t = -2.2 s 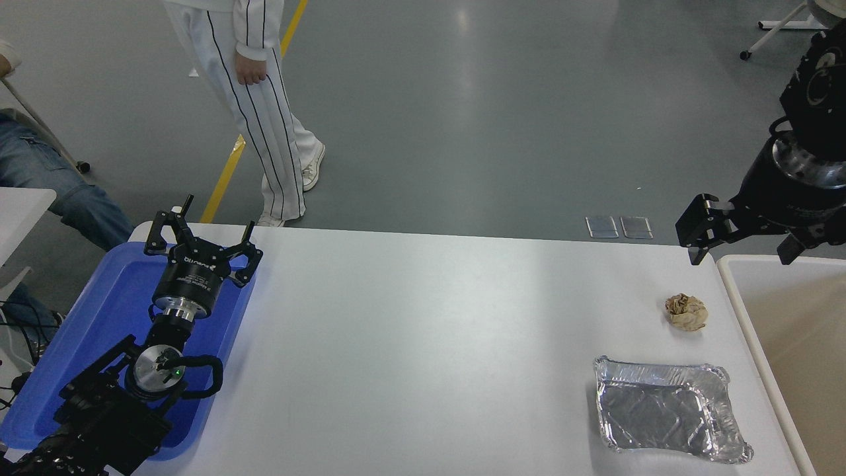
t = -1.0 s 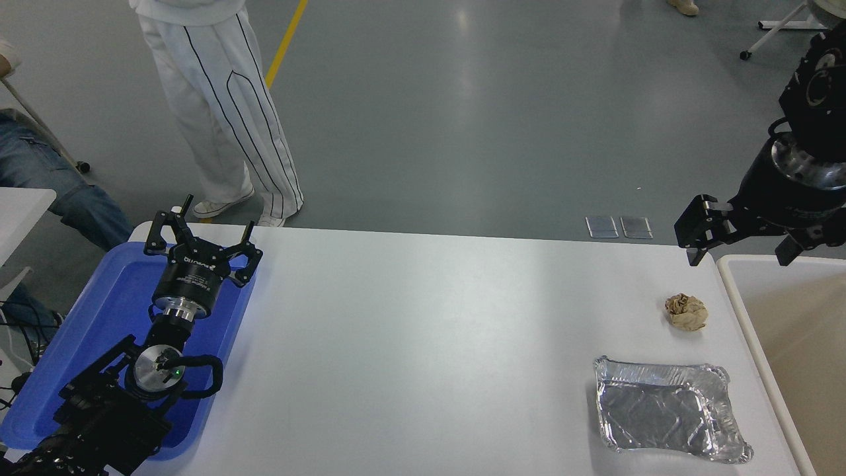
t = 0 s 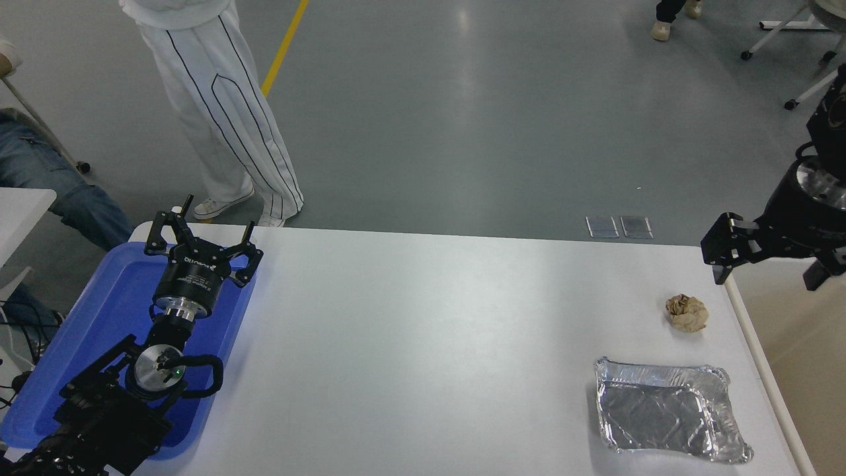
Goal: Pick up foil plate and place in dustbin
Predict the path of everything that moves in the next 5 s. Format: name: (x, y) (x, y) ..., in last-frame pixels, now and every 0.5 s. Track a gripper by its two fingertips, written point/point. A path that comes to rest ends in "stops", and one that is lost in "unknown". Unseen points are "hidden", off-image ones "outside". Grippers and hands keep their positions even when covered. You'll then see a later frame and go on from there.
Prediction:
silver foil plate: (666, 409) (666, 409) (666, 409) (666, 409) (666, 409) (666, 409) (666, 409) (666, 409) (668, 401) (675, 401) (693, 391)
robot's right gripper: (734, 285)/(821, 292) (753, 329)/(838, 343) (731, 347)/(803, 347) (720, 381)/(784, 375) (717, 400)/(781, 398) (707, 406)/(769, 412) (706, 404)/(762, 412) (716, 413)/(745, 417) (728, 426)/(728, 426) (738, 435)/(738, 435) (773, 419)/(773, 419)

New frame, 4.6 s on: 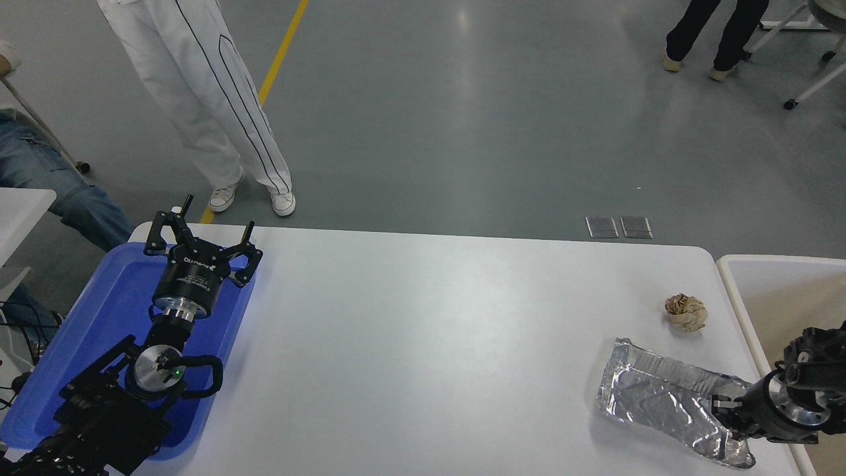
silver foil plate: (677, 402) (698, 388) (698, 350) (719, 309) (735, 263) (757, 249) (793, 244) (834, 251) (845, 276) (845, 302) (845, 331)
robot's right gripper: (751, 434)/(751, 434) (773, 414)/(773, 414) (771, 367)/(771, 367) (806, 322)/(806, 322) (832, 265)/(832, 265) (843, 253)/(843, 253) outside outside outside outside outside

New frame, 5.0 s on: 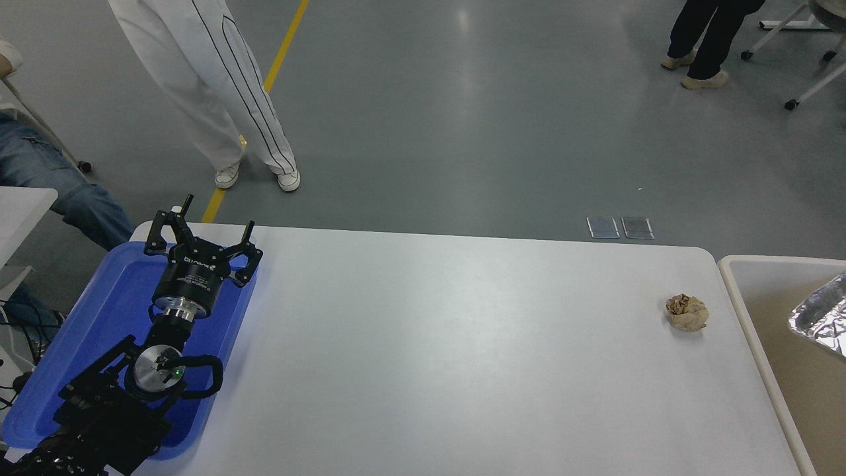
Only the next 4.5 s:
silver foil plate: (845, 332) (845, 327) (843, 359) hidden hidden hidden hidden hidden hidden hidden
robot's right gripper: outside outside outside outside outside outside (838, 381)/outside (790, 388)/outside (754, 360)/(830, 371) (715, 274)/(791, 270)

